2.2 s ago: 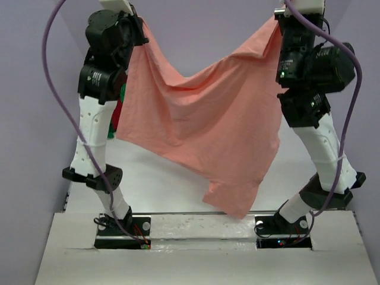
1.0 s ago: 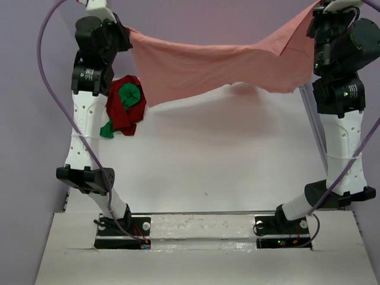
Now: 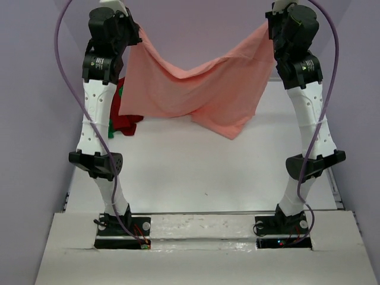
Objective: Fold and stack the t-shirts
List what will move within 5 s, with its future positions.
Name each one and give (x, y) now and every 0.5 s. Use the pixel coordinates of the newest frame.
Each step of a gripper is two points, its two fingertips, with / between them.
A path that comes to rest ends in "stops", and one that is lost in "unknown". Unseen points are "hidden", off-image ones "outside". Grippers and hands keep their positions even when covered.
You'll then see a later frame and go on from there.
pink t-shirt: (201, 86) (212, 99) (223, 113) (204, 130) (218, 113) (211, 107) (213, 68) (215, 87) (215, 109) (214, 93) (213, 69)
robot's left gripper: (137, 25)/(137, 25) (140, 40)/(140, 40) (102, 50)/(102, 50) (126, 51)/(126, 51) (132, 41)/(132, 41) (154, 28)/(154, 28) (137, 14)/(137, 14) (151, 59)/(151, 59) (155, 82)/(155, 82) (155, 37)/(155, 37) (148, 22)/(148, 22)
robot's right gripper: (280, 11)/(280, 11) (287, 20)/(287, 20) (353, 30)/(353, 30) (282, 30)/(282, 30) (306, 15)/(306, 15) (269, 3)/(269, 3) outside (271, 42)/(271, 42) (263, 74)/(263, 74) (256, 28)/(256, 28) (279, 2)/(279, 2)

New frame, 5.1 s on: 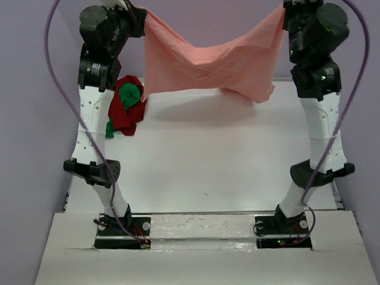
pink t-shirt: (213, 64) (209, 99) (215, 111) (215, 67) (205, 76) (208, 106) (219, 81) (216, 40) (202, 98) (209, 103) (220, 80)
robot's left gripper: (144, 10)/(144, 10) (122, 7)/(122, 7) (147, 11)/(147, 11) (133, 22)/(133, 22) (93, 15)/(93, 15) outside (148, 26)/(148, 26) (123, 7)/(123, 7) (116, 23)/(116, 23) (150, 21)/(150, 21) (132, 18)/(132, 18)
robot's right gripper: outside outside outside outside outside outside (282, 0)/(282, 0) outside (308, 10)/(308, 10) outside outside

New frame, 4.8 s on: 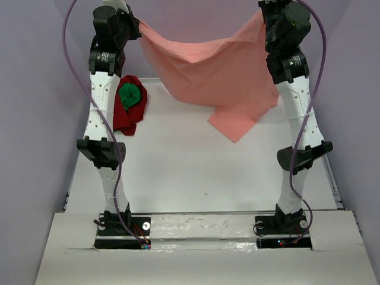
pink t-shirt: (221, 76) (218, 85) (215, 94) (213, 103) (216, 110) (219, 116) (231, 103) (223, 82) (217, 131) (216, 134) (207, 127)
robot's left gripper: (138, 20)/(138, 20) (111, 16)/(111, 16) (144, 97)/(144, 97) (129, 56)/(129, 56) (74, 65)/(74, 65) (73, 22)/(73, 22) (164, 36)/(164, 36) (92, 40)/(92, 40) (108, 66)/(108, 66) (119, 77)/(119, 77) (117, 77)/(117, 77)
robot's right gripper: outside (311, 1)/(311, 1) (247, 96)/(247, 96) (304, 35)/(304, 35) (280, 48)/(280, 48) outside outside (370, 26)/(370, 26) outside (307, 59)/(307, 59) (301, 59)/(301, 59)

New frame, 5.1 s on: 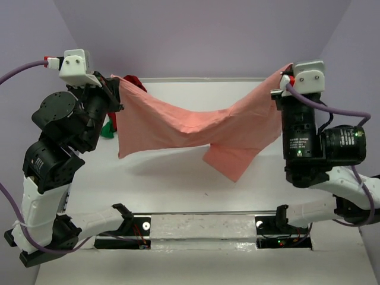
pink t-shirt: (205, 126) (194, 122) (202, 99) (198, 94) (196, 109) (208, 114) (207, 74) (193, 84) (202, 115) (209, 130) (210, 122)
robot's left gripper: (117, 77)/(117, 77) (138, 41)/(138, 41) (134, 23)/(134, 23) (115, 29)/(115, 29) (85, 40)/(85, 40) (140, 21)/(140, 21) (129, 27)/(129, 27) (106, 35)/(106, 35) (132, 46)/(132, 46) (148, 51)/(148, 51) (148, 56)/(148, 56)
robot's right gripper: (294, 59)/(294, 59) (319, 10)/(319, 10) (275, 15)/(275, 15) (306, 20)/(306, 20) (315, 35)/(315, 35) (279, 6)/(279, 6) (287, 7)/(287, 7) (302, 29)/(302, 29) (264, 38)/(264, 38) (280, 35)/(280, 35) (253, 47)/(253, 47)

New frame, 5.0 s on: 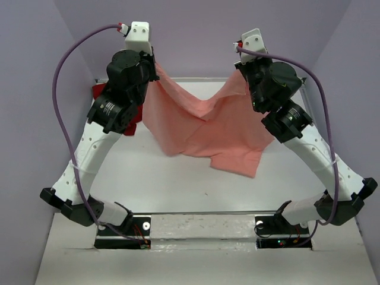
pink t-shirt: (211, 123) (205, 121) (217, 134) (219, 100) (211, 68) (196, 107) (204, 99) (205, 81) (198, 104) (195, 121) (196, 128)
robot's left gripper: (149, 56)/(149, 56) (144, 66)/(144, 66) (161, 58)/(161, 58) (145, 25)/(145, 25) (125, 26)/(125, 26) (115, 38)/(115, 38) (142, 18)/(142, 18) (119, 5)/(119, 5) (148, 77)/(148, 77) (148, 101)/(148, 101) (151, 124)/(151, 124)
robot's right gripper: (253, 46)/(253, 46) (271, 60)/(271, 60) (280, 41)/(280, 41) (273, 15)/(273, 15) (294, 6)/(294, 6) (286, 33)/(286, 33) (266, 8)/(266, 8) outside (252, 73)/(252, 73) (240, 121)/(240, 121) (243, 153)/(243, 153)

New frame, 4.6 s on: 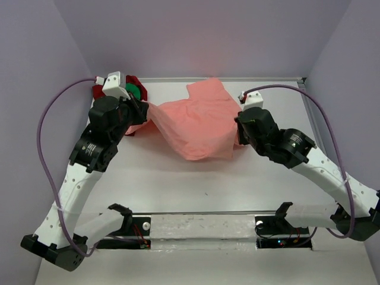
pink t-shirt: (196, 122) (196, 129) (200, 130) (210, 135) (212, 141) (212, 144) (210, 135) (203, 116) (205, 87) (202, 73) (194, 93)
robot's left gripper: (148, 104)/(148, 104) (149, 127)/(149, 127) (147, 130)/(147, 130) (134, 121)/(134, 121) (130, 118)/(130, 118) (133, 118)/(133, 118) (137, 113)/(137, 113) (144, 61)/(144, 61) (131, 37)/(131, 37) (116, 11)/(116, 11) (97, 21)/(97, 21)
robot's right gripper: (240, 126)/(240, 126) (245, 158)/(245, 158) (266, 145)/(266, 145) (304, 128)/(304, 128) (297, 123)/(297, 123) (275, 113)/(275, 113) (270, 104)/(270, 104) (273, 58)/(273, 58) (289, 29)/(289, 29) (314, 5)/(314, 5) outside

